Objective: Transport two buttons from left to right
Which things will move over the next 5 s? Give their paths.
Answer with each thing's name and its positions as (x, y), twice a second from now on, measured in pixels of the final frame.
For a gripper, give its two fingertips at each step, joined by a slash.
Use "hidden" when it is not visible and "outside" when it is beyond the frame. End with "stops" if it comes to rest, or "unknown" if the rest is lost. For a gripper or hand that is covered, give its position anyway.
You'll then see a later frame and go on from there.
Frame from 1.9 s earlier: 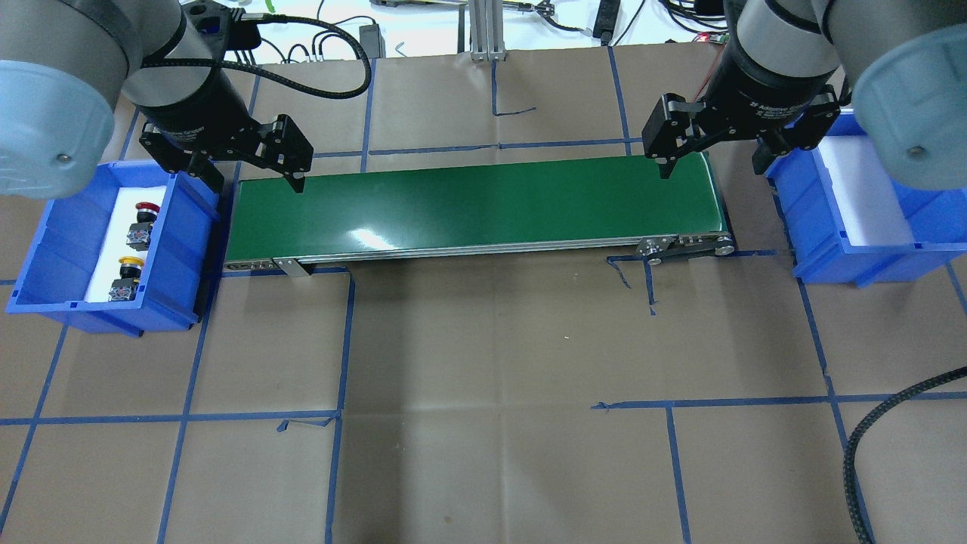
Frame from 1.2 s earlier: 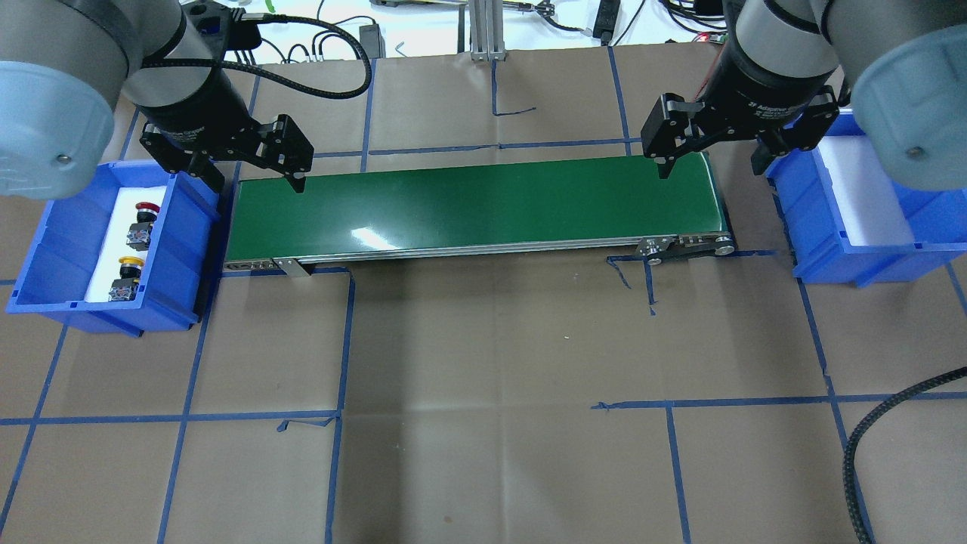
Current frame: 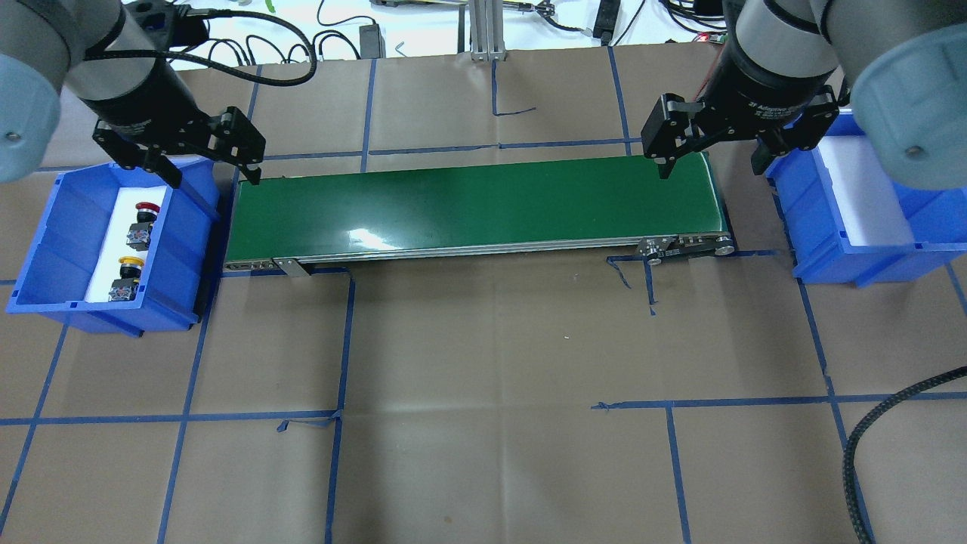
yellow push button: (127, 278) (127, 278) (127, 278) (127, 278) (127, 278) (127, 278) (127, 278) (127, 278) (125, 277) (103, 262) (66, 227)
robot's left gripper: (179, 182)/(251, 178) (68, 197)/(136, 191) (7, 220)/(69, 217) (34, 240)/(93, 239) (65, 275)/(120, 274) (82, 288)/(134, 286) (96, 294)/(146, 292) (108, 294)/(152, 292) (122, 293)/(143, 291) (100, 277)/(123, 275) (53, 246)/(79, 245)

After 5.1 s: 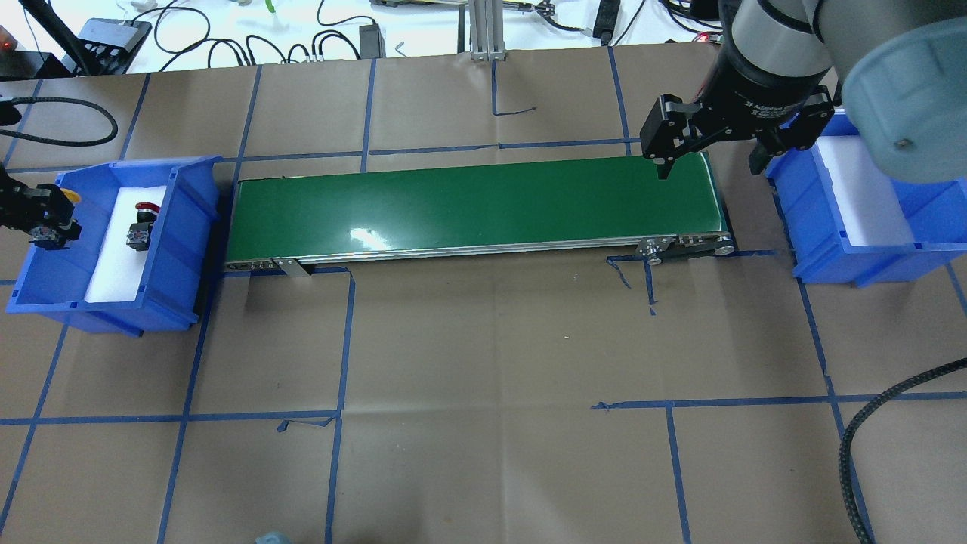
yellow push button: (56, 218) (123, 208) (190, 199) (241, 196) (264, 202) (276, 206) (287, 211) (300, 211) (314, 209) (327, 208) (340, 207)
robot's left gripper: (52, 232)/(78, 231) (122, 186)/(149, 186) (192, 195)/(220, 196) (240, 213)/(265, 213) (263, 216)/(287, 216) (270, 218)/(293, 218) (264, 216)/(298, 215) (235, 192)/(292, 191) (206, 184)/(271, 182) (157, 181)/(223, 181) (77, 191)/(141, 194)

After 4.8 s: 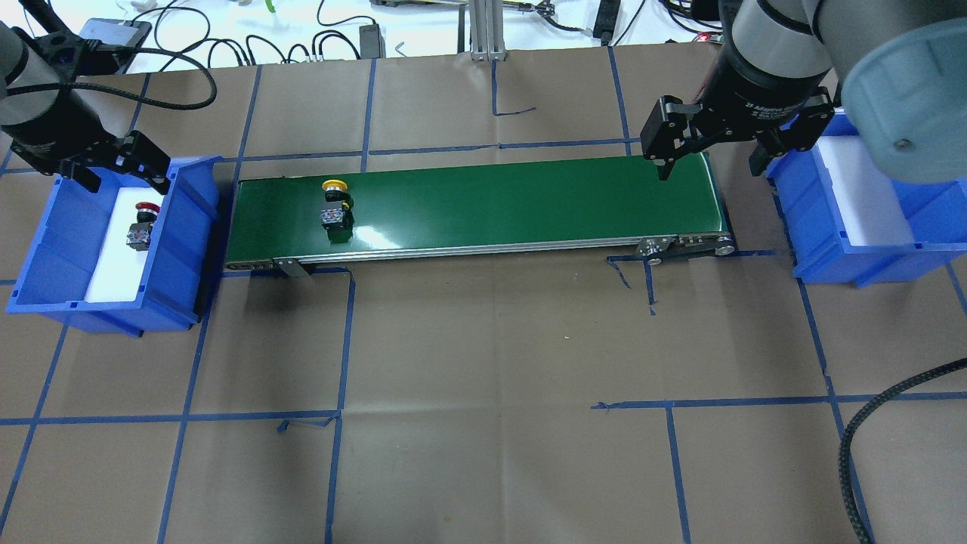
yellow push button: (335, 207) (350, 206) (363, 204) (377, 203) (391, 203) (403, 202) (417, 201) (431, 199) (445, 199) (458, 198) (472, 197)
red push button: (142, 225) (142, 225) (142, 225) (142, 225) (142, 225) (142, 225) (141, 223) (136, 204) (129, 181) (122, 158) (202, 170)
robot's left gripper: (98, 187)/(163, 189) (59, 195)/(120, 199) (80, 197)/(136, 201) (94, 214)/(145, 216) (105, 224)/(154, 225) (118, 231)/(164, 232) (133, 230)/(156, 230) (118, 206)/(139, 205) (60, 182)/(84, 180) (105, 160)/(131, 160) (204, 170)/(229, 172)

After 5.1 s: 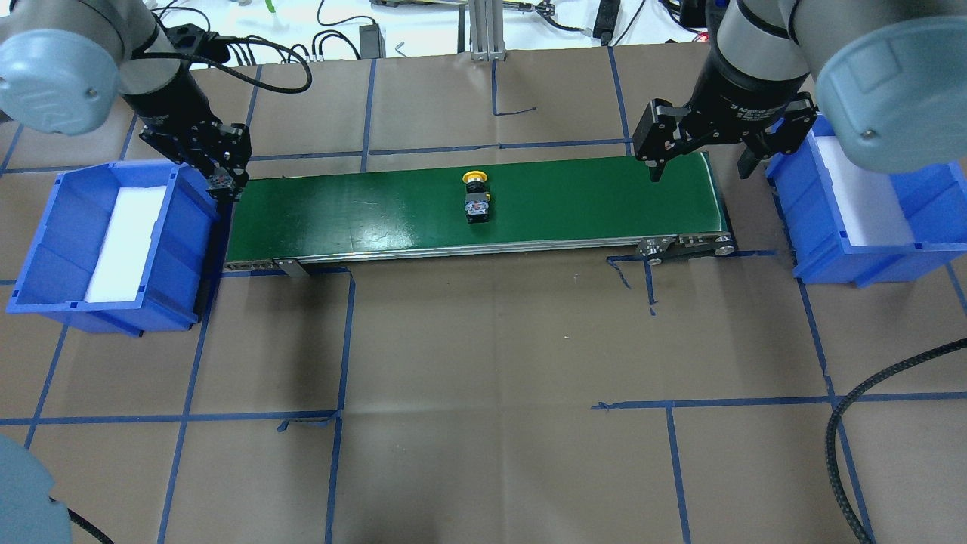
yellow push button: (476, 196) (490, 195) (503, 195) (517, 194) (529, 193) (542, 192) (555, 192) (568, 190) (582, 190) (594, 189) (607, 189)
red push button: (225, 174) (256, 203) (266, 211) (267, 210) (279, 211) (293, 210) (305, 210) (317, 209) (331, 207) (345, 207) (357, 206)
robot's left gripper: (218, 180)/(243, 182) (250, 207)/(272, 210) (258, 215)/(280, 218) (257, 211)/(279, 214) (227, 187)/(279, 194) (201, 168)/(260, 173) (205, 188)/(274, 188) (214, 201)/(286, 201) (222, 203)/(294, 204) stops
robot's right gripper: (657, 174)/(738, 172) (650, 168)/(728, 168) (648, 149)/(725, 150) (649, 144)/(726, 145) (649, 145)/(725, 146) (651, 146)/(728, 146) (650, 147)/(726, 148) (636, 134)/(708, 136) (617, 144)/(681, 147) (598, 153)/(656, 156) (588, 167)/(644, 170)

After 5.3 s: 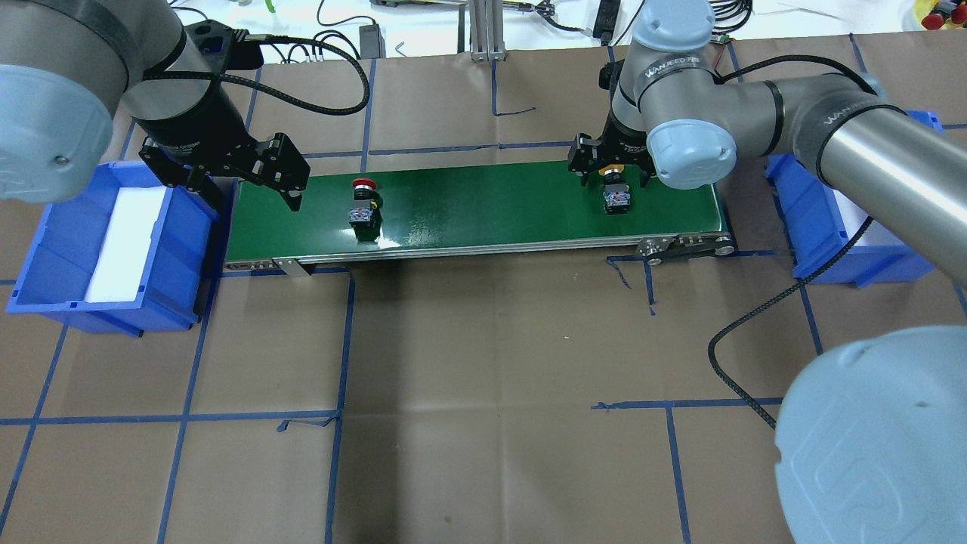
yellow push button: (615, 189) (623, 189) (663, 163) (811, 109) (898, 118) (892, 162) (879, 203) (866, 217) (858, 221) stops
red push button: (364, 206) (376, 205) (390, 203) (403, 202) (416, 201) (429, 200) (442, 199) (456, 198) (470, 198) (484, 197) (498, 195)
robot's right gripper: (587, 178)/(641, 180) (596, 195)/(638, 196) (639, 180)/(664, 179) (785, 116)/(816, 113) (888, 127)/(916, 123) (882, 180)/(908, 176) (866, 214)/(889, 212) (854, 227)/(877, 225) (846, 228)/(876, 226) (853, 208)/(902, 204) (892, 152)/(958, 142)

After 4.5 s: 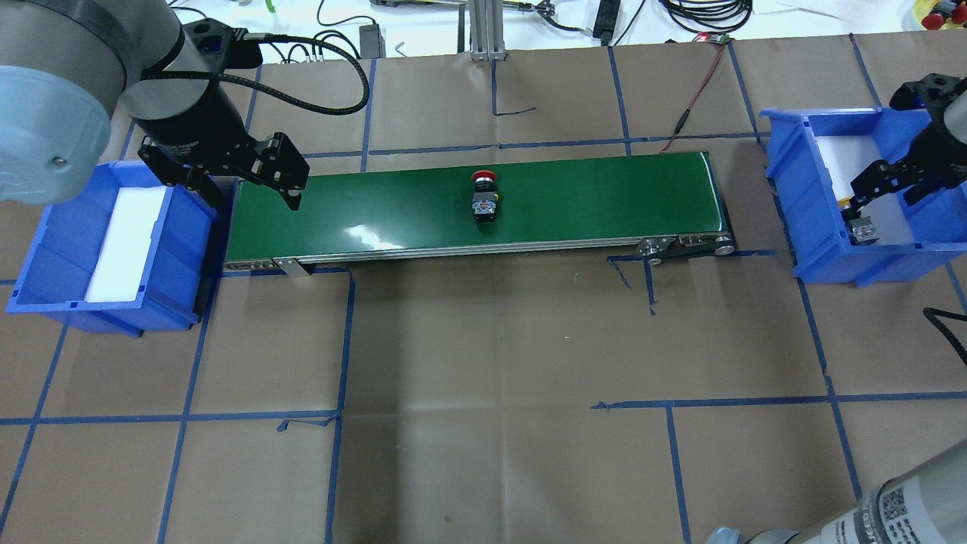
red push button: (485, 196) (499, 195) (512, 195) (527, 193) (540, 193) (554, 192) (568, 190) (582, 190) (596, 189) (610, 188) (623, 187)
robot's right gripper: (856, 204)/(907, 199) (894, 144)/(961, 134) (842, 83)/(919, 77) (704, 102)/(781, 101) (657, 133)/(732, 135) (648, 155)/(719, 157) (631, 163)/(695, 166) (613, 169)/(672, 170) (595, 167)/(652, 169) (591, 182)/(646, 184) (596, 194)/(644, 197)

